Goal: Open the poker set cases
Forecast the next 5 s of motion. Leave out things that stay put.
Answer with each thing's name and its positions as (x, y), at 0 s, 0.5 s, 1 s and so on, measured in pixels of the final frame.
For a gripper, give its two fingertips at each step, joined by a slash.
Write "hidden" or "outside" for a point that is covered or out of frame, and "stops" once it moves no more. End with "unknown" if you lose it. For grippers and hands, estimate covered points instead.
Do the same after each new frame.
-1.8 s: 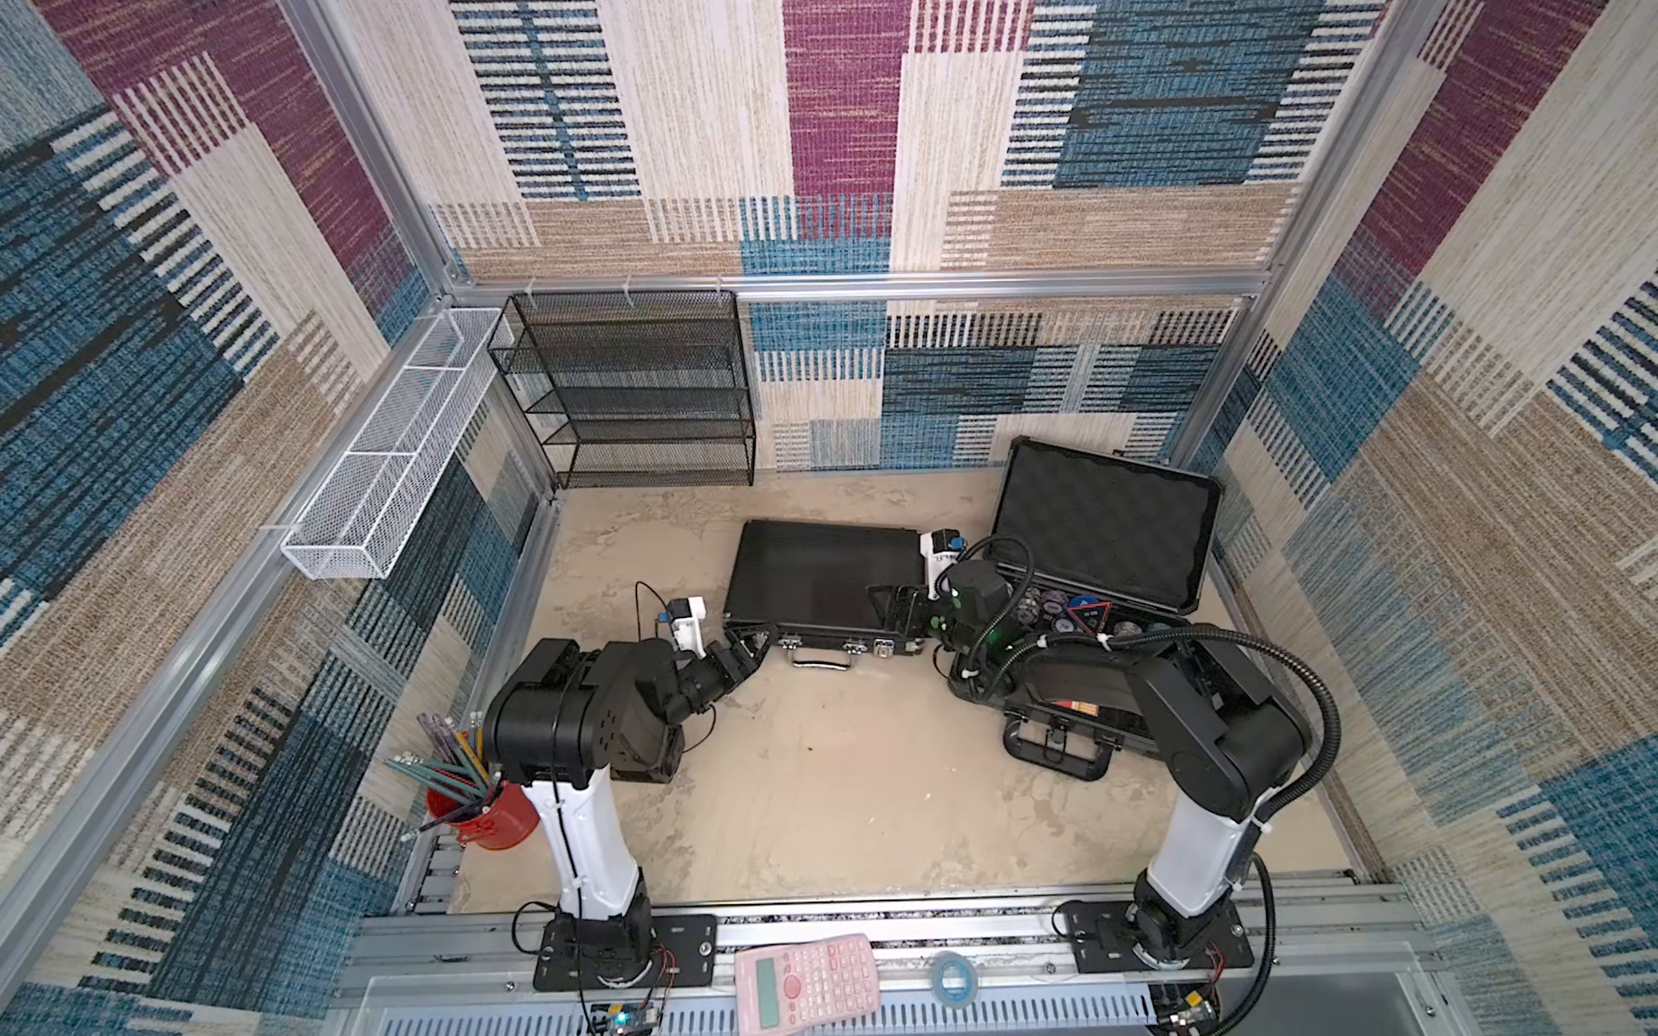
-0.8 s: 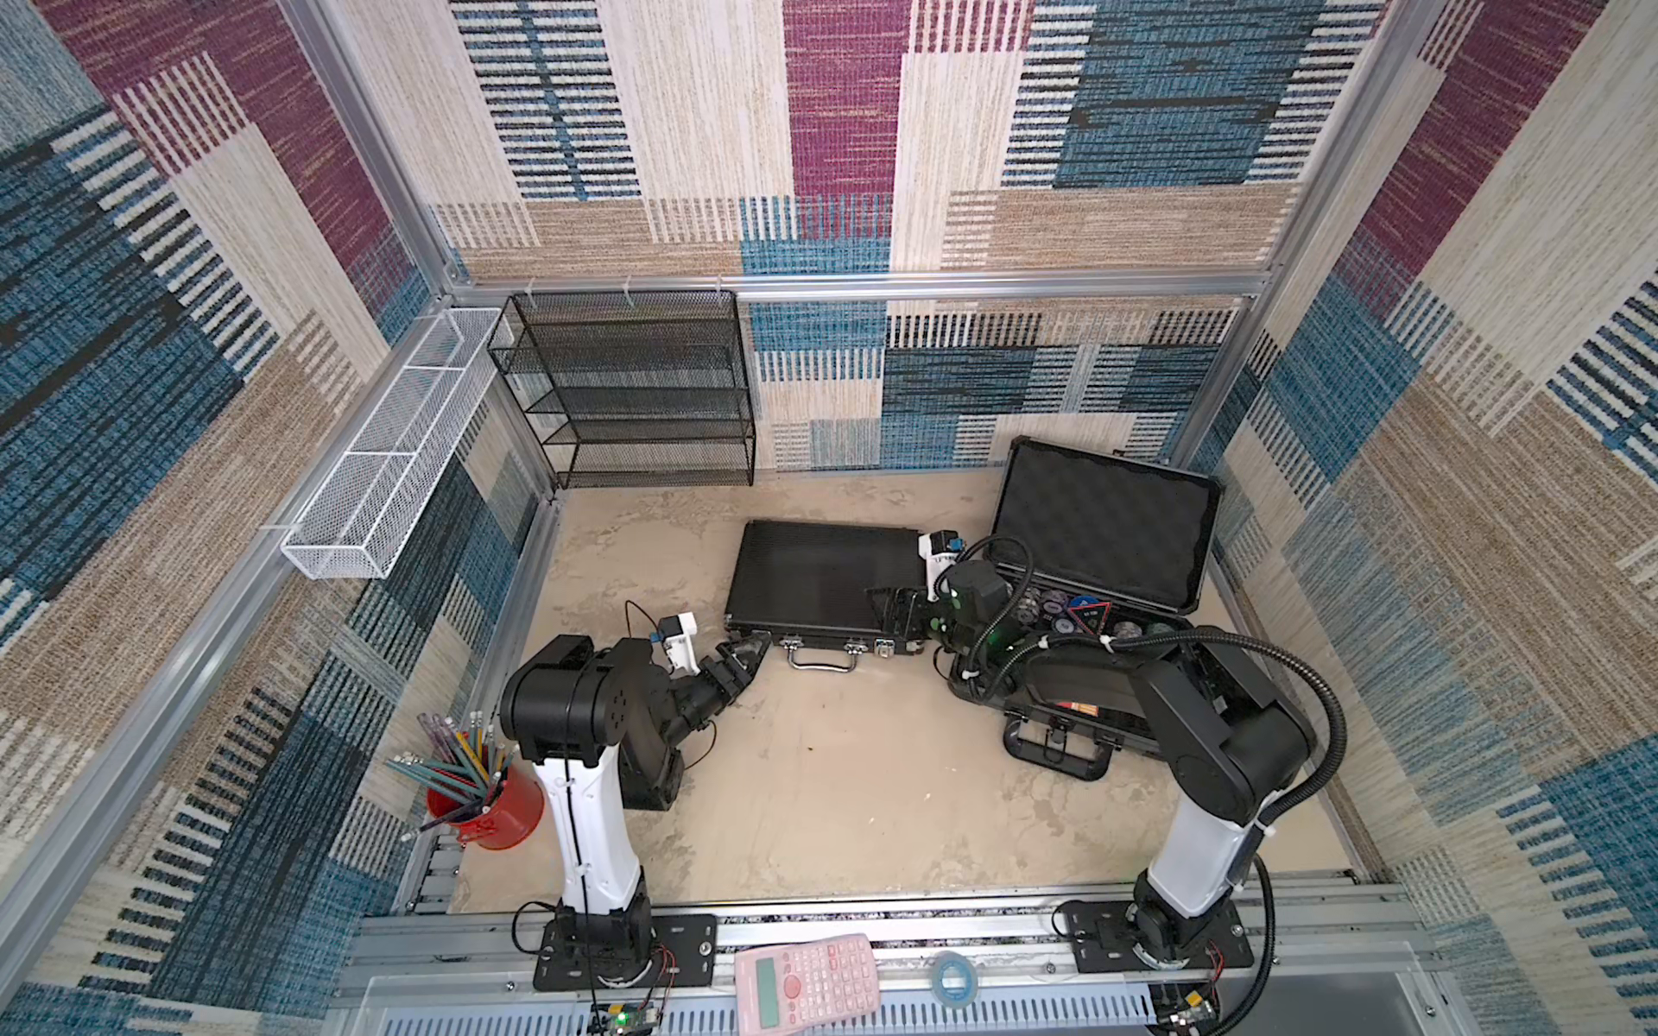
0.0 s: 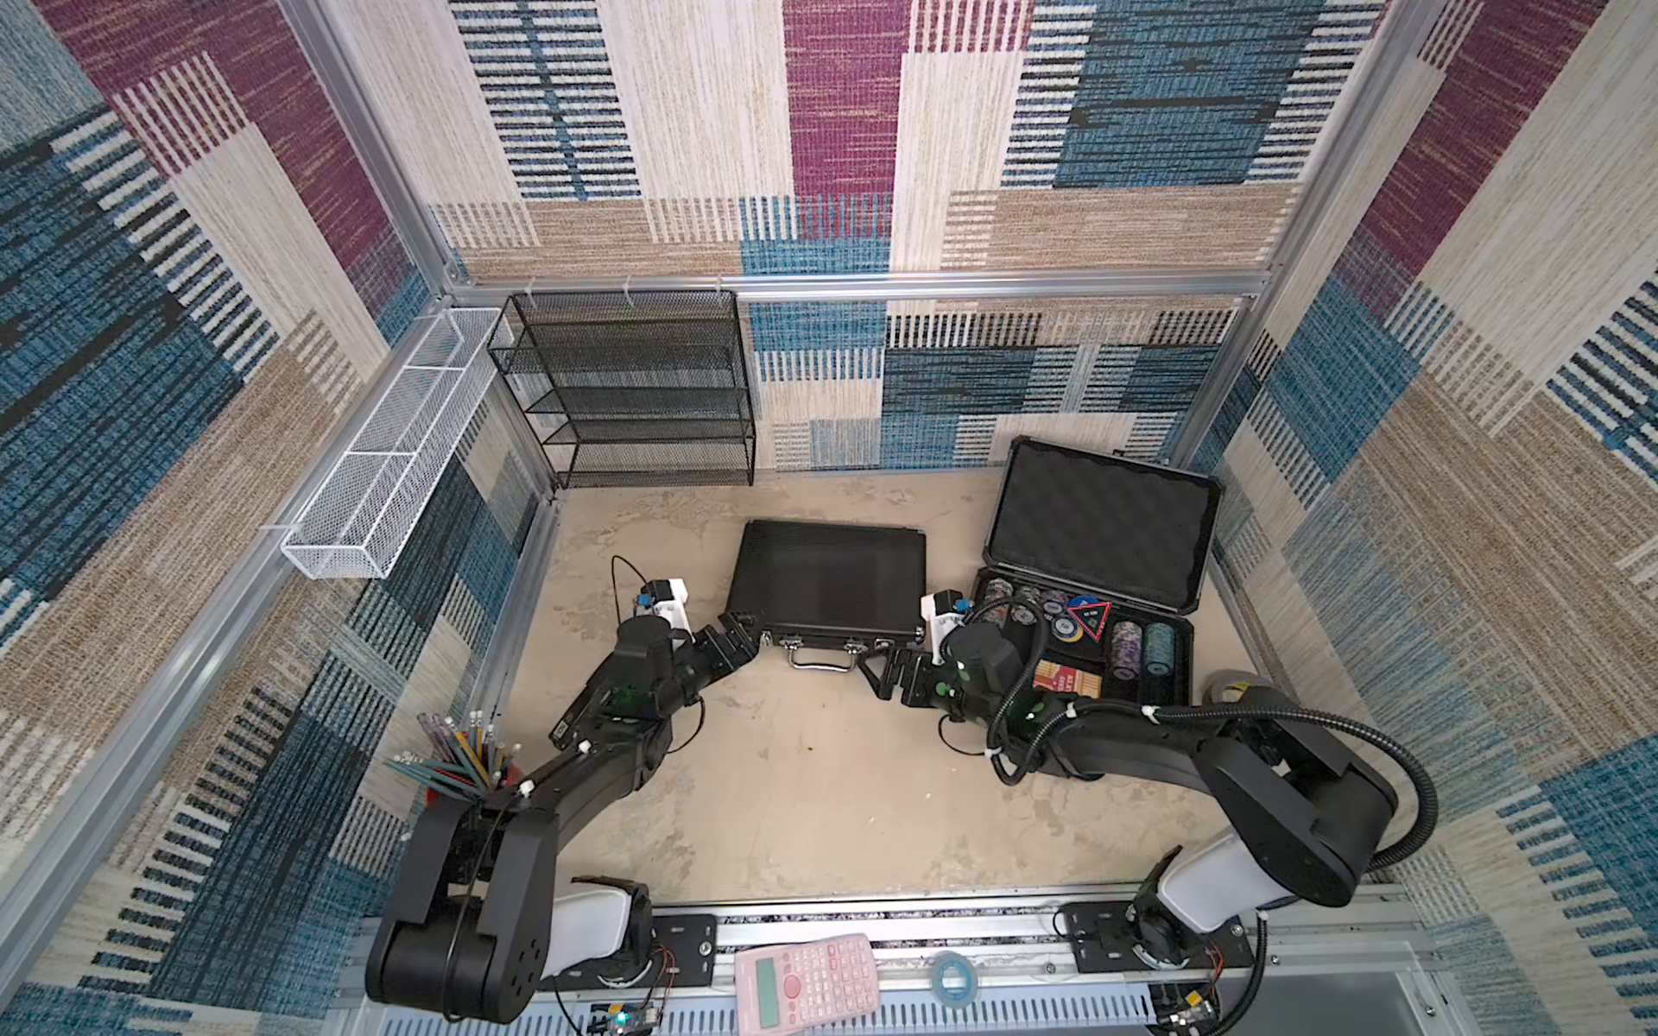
robot's left gripper: (721, 637)/(760, 614) (728, 603)/(773, 589) (747, 594)/(788, 588) (765, 594)/(802, 588) (768, 591)/(805, 587) (769, 588)/(807, 584) (771, 587)/(808, 583) (772, 587)/(809, 583) (758, 603)/(802, 597) (733, 645)/(782, 632) (734, 676)/(784, 659)
robot's right gripper: (861, 657)/(907, 663) (843, 660)/(886, 669) (846, 652)/(890, 664) (849, 647)/(891, 659) (850, 648)/(890, 659) (850, 648)/(889, 658) (846, 653)/(884, 661) (846, 641)/(873, 642) (847, 603)/(888, 604) (869, 585)/(923, 589) (877, 595)/(931, 600)

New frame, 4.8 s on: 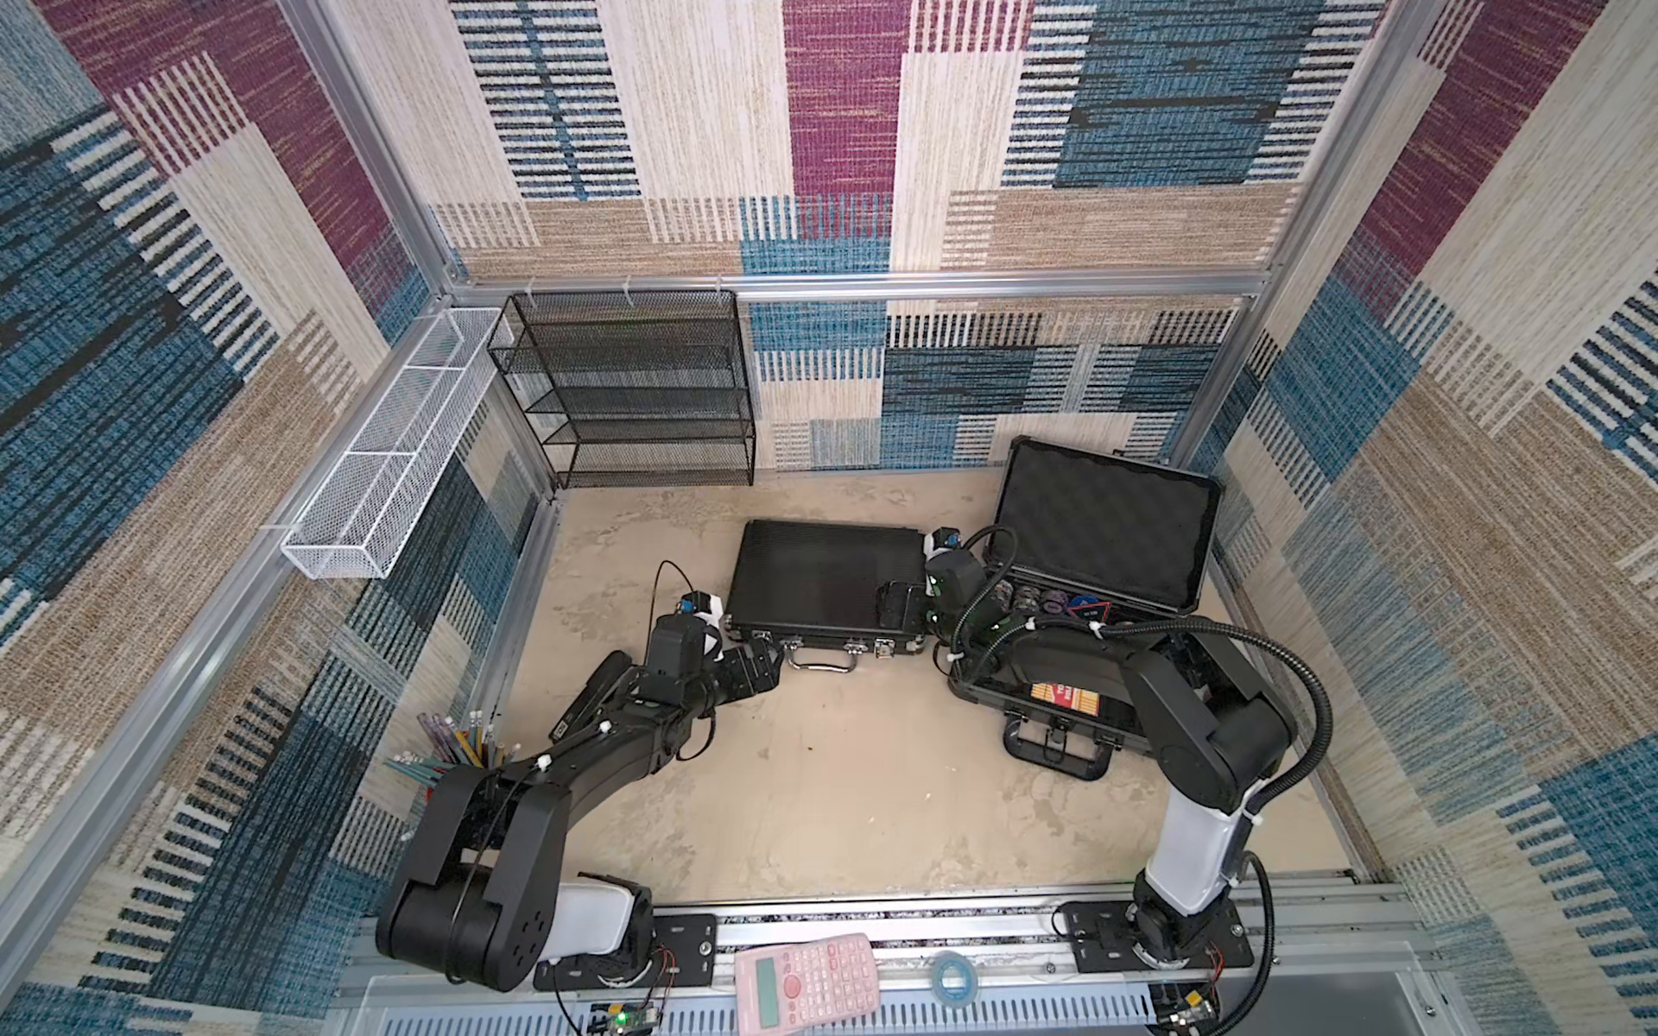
robot's left gripper: (730, 666)/(781, 651) (741, 667)/(786, 648) (756, 653)/(790, 635) (758, 651)/(789, 633) (758, 642)/(782, 622) (757, 639)/(773, 620) (759, 648)/(773, 628) (763, 652)/(776, 631) (761, 648)/(773, 628) (753, 632)/(768, 612) (742, 632)/(766, 610)

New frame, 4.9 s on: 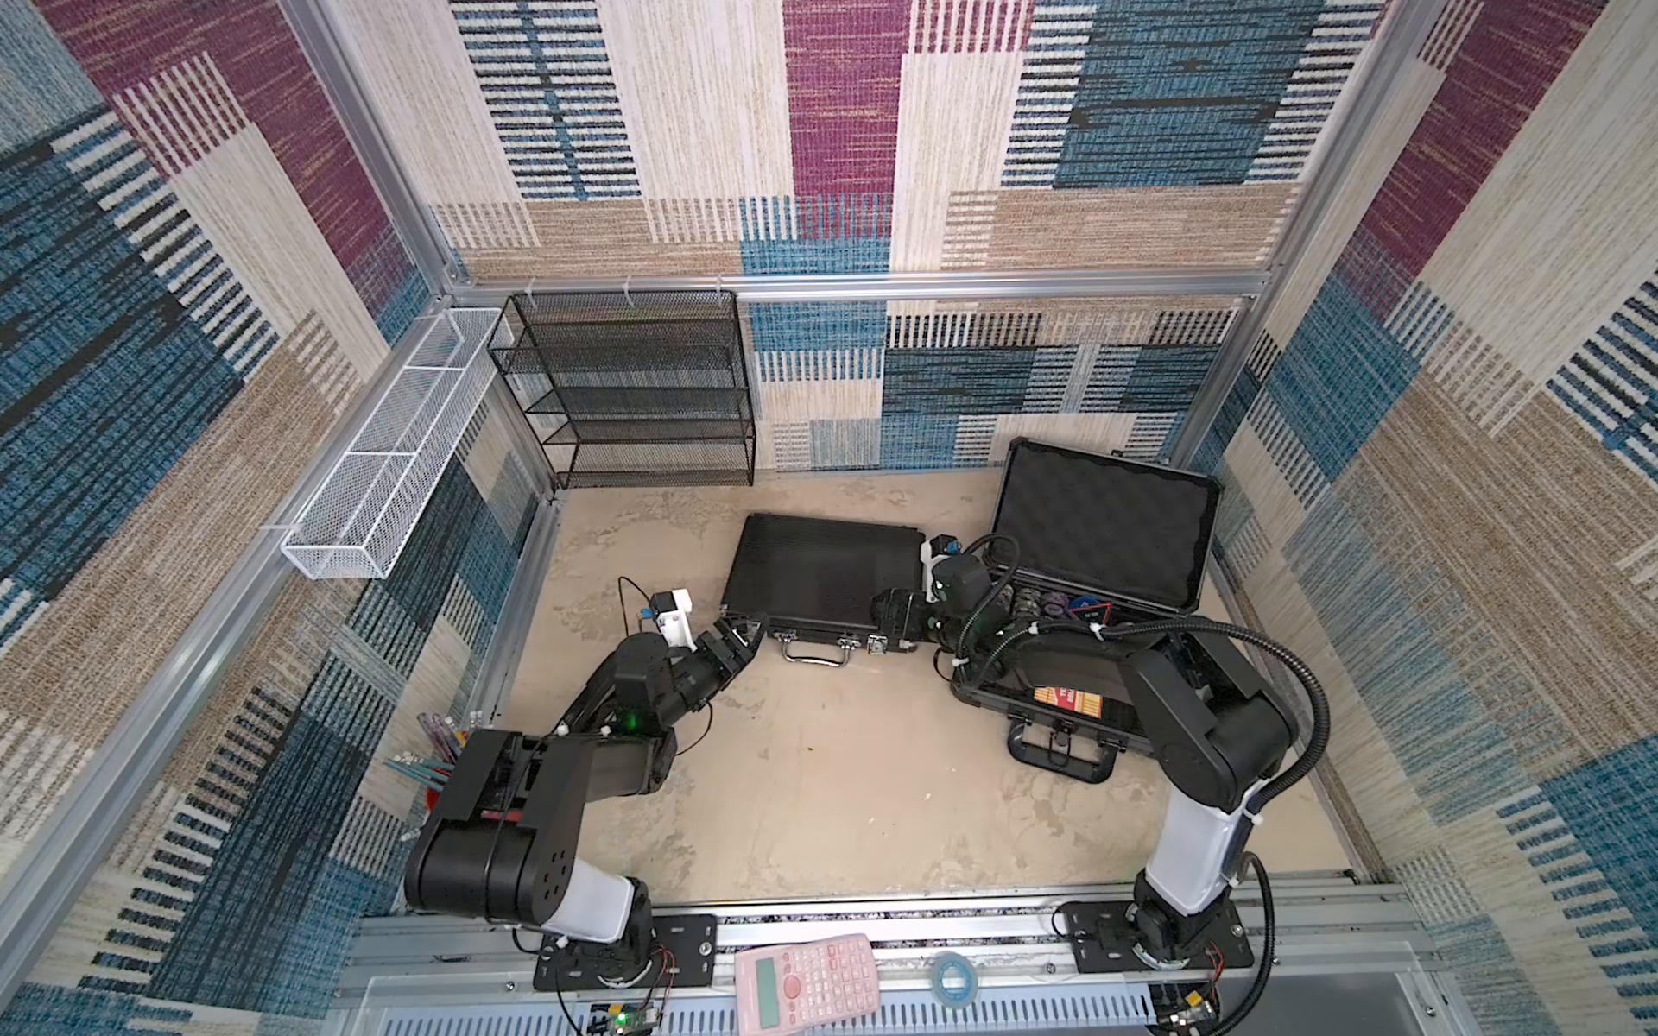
black poker case with silver handle: (824, 580) (824, 580) (824, 580) (824, 580) (826, 582) (822, 595) (814, 616) (809, 634) stops
robot's left gripper: (747, 638)/(767, 616) (719, 621)/(761, 598) (708, 603)/(759, 584) (728, 604)/(768, 589) (733, 606)/(766, 592) (726, 627)/(760, 612) (717, 650)/(753, 635) (710, 669)/(749, 652) stops
robot's right gripper: (875, 601)/(925, 606) (877, 591)/(928, 595) (878, 585)/(926, 593) (873, 583)/(919, 592) (875, 580)/(916, 588) (865, 583)/(907, 589) (864, 616)/(906, 621) (864, 641)/(908, 647) (864, 643)/(912, 651) (869, 642)/(918, 649) (883, 637)/(930, 648)

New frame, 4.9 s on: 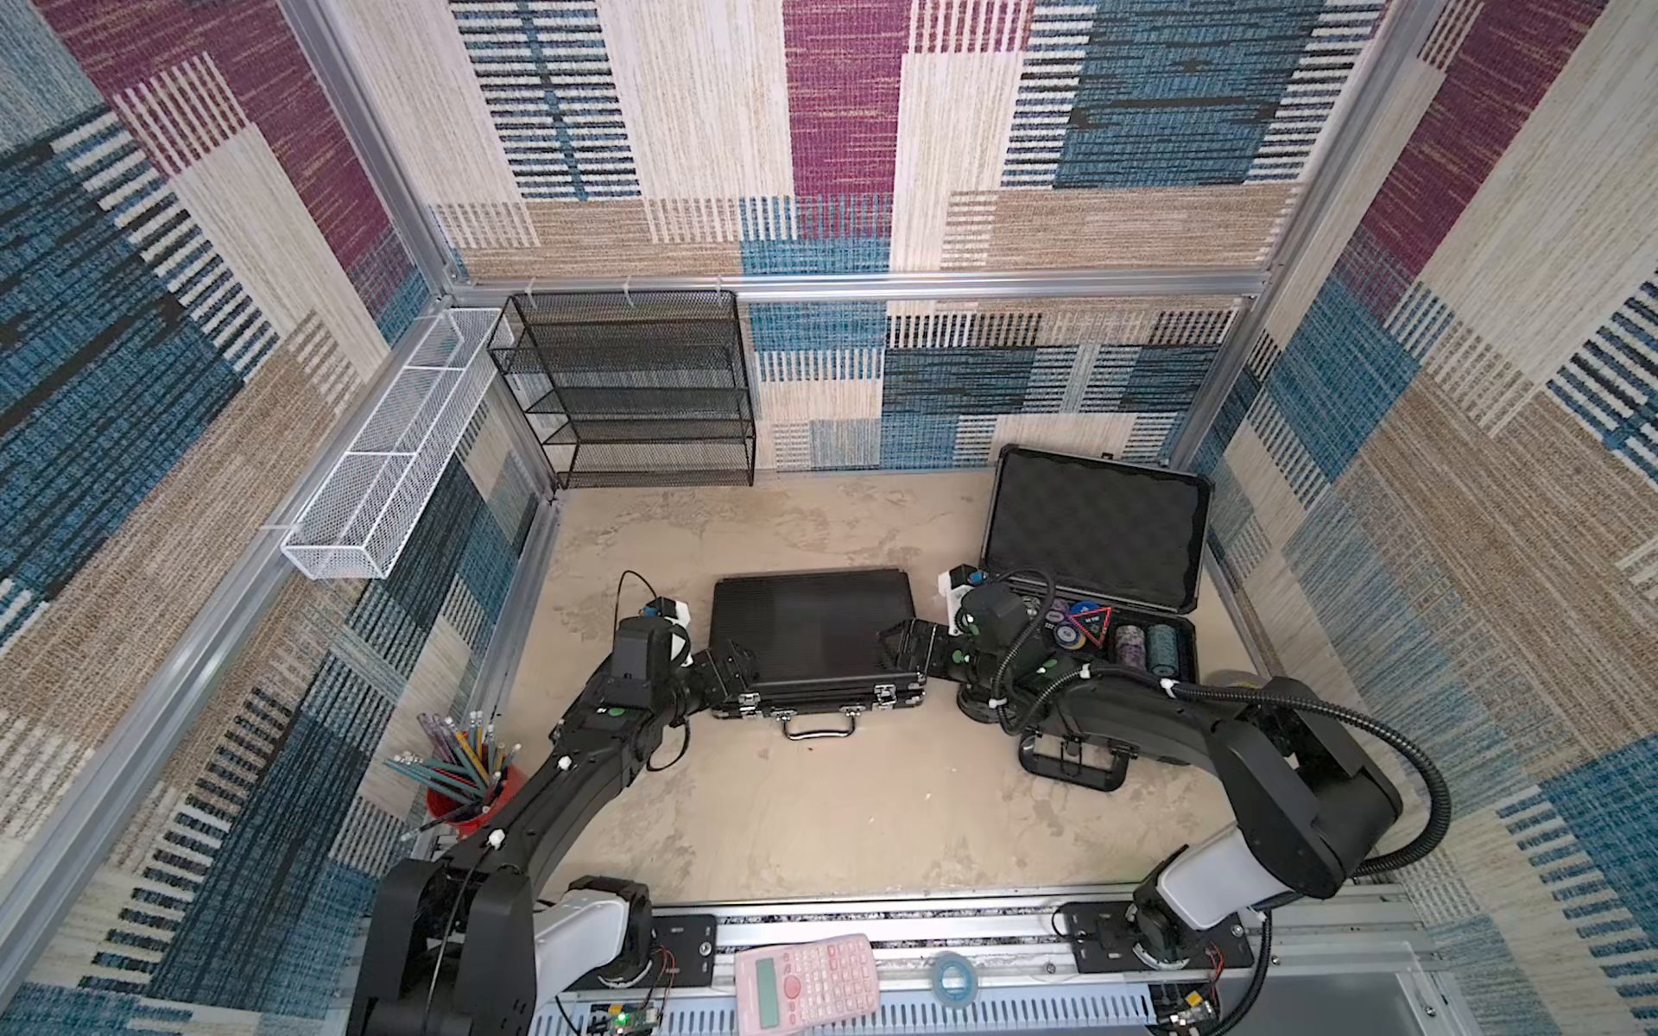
black poker case with silver handle: (816, 642) (814, 642) (813, 640) (811, 638) (811, 631) (811, 619) (811, 610) (811, 605) (811, 594) stops
robot's right gripper: (880, 637)/(928, 647) (876, 643)/(920, 656) (870, 639)/(910, 652) (863, 610)/(901, 620) (858, 567)/(896, 573) (868, 542)/(907, 549) (864, 520)/(903, 524) (860, 518)/(900, 521) (858, 515)/(899, 517) (873, 539)/(918, 538) (953, 579)/(1013, 569)

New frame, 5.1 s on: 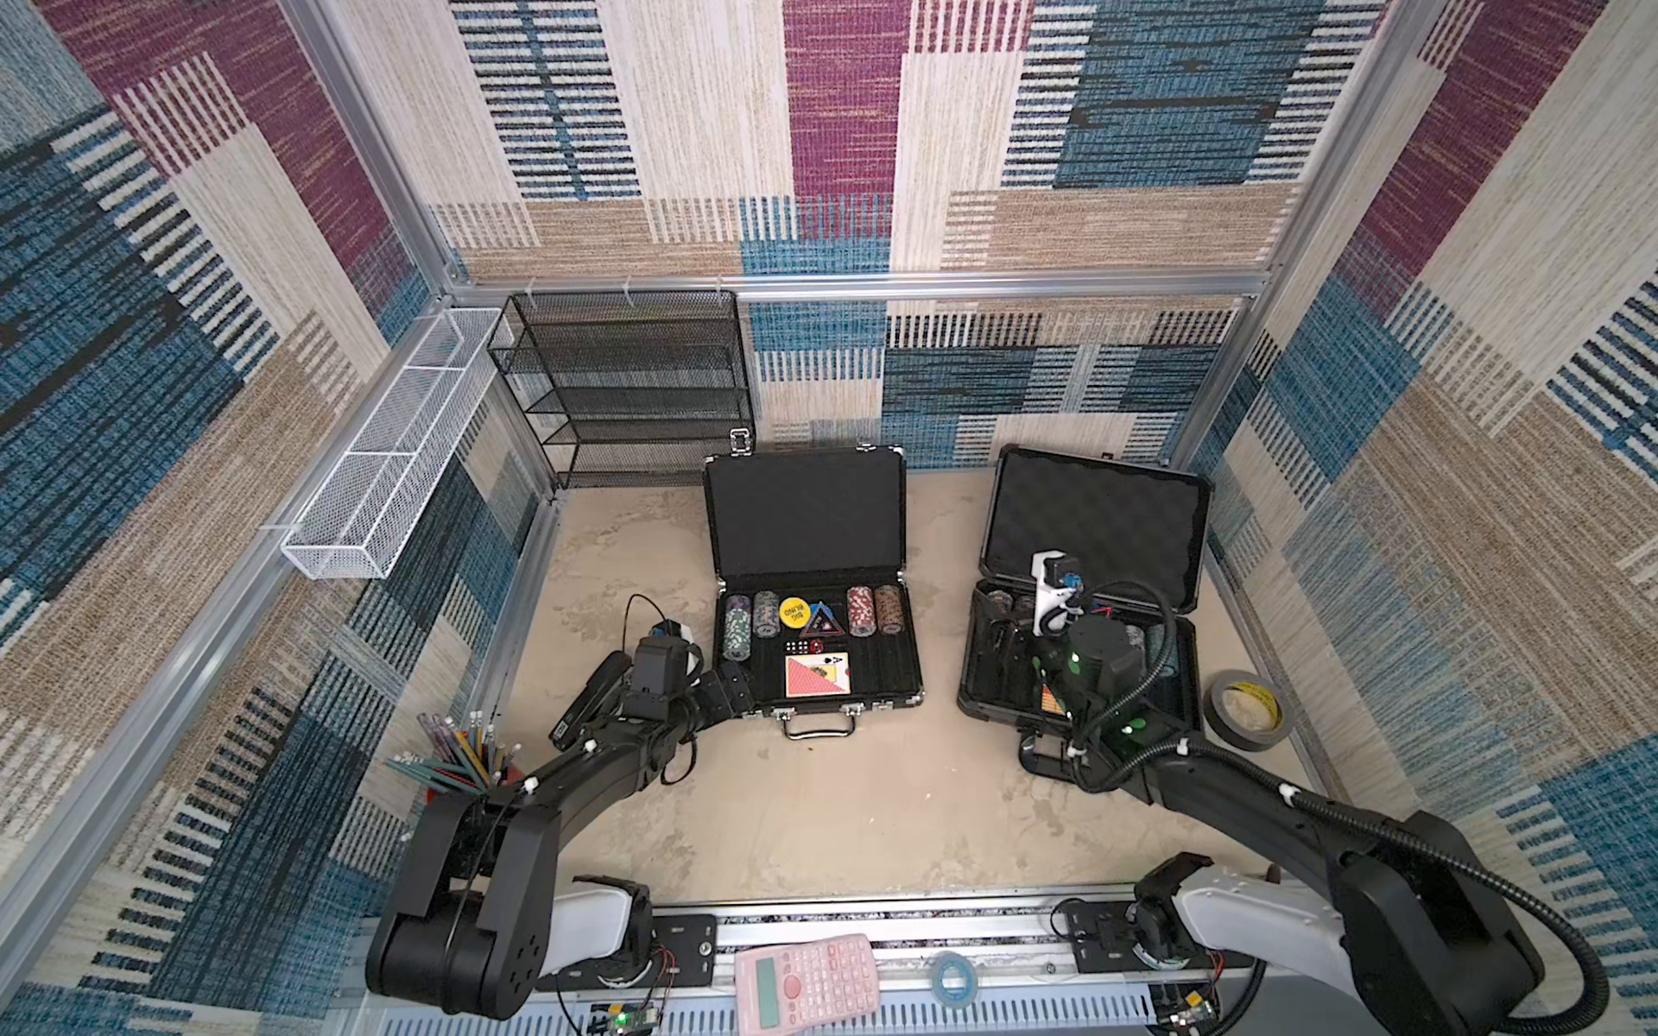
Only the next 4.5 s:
robot's left gripper: (701, 700)/(750, 677) (678, 679)/(734, 656) (650, 665)/(714, 646) (627, 646)/(695, 629) (612, 647)/(682, 634) (618, 642)/(687, 637) (620, 620)/(689, 617) stops
robot's right gripper: (976, 592)/(1041, 582) (1059, 620)/(1133, 621) (1071, 603)/(1142, 606) stops

